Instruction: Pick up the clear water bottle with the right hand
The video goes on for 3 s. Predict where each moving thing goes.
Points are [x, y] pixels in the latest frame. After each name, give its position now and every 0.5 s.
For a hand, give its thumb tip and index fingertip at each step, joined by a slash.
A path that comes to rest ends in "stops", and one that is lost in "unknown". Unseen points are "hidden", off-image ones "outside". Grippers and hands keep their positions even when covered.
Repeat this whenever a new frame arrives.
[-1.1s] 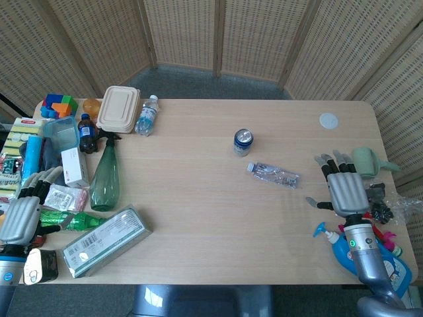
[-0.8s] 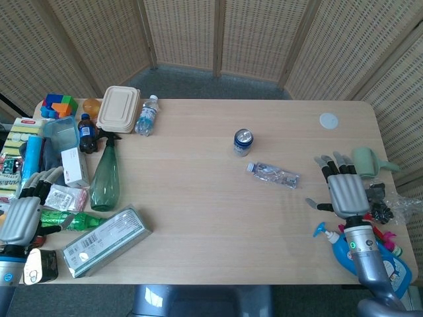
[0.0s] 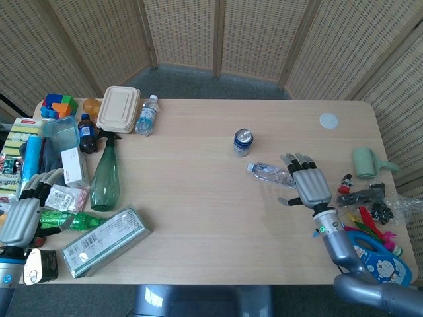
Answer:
clear plastic water bottle: [274, 175] [274, 175] [274, 175] [274, 175] [272, 175] [271, 166] [270, 148]
left robot hand: [73, 217]/[63, 169] [70, 217]/[60, 170] [67, 219]/[57, 171] [66, 219]/[55, 172] [65, 220]/[53, 173] [67, 221]/[55, 174] [66, 226]/[55, 178]
right robot hand: [278, 199]/[281, 156] [267, 191]/[270, 152] [266, 191]/[271, 155] [272, 187]/[273, 161] [271, 182]/[273, 162] [269, 174]/[271, 153] [268, 159]/[272, 137]

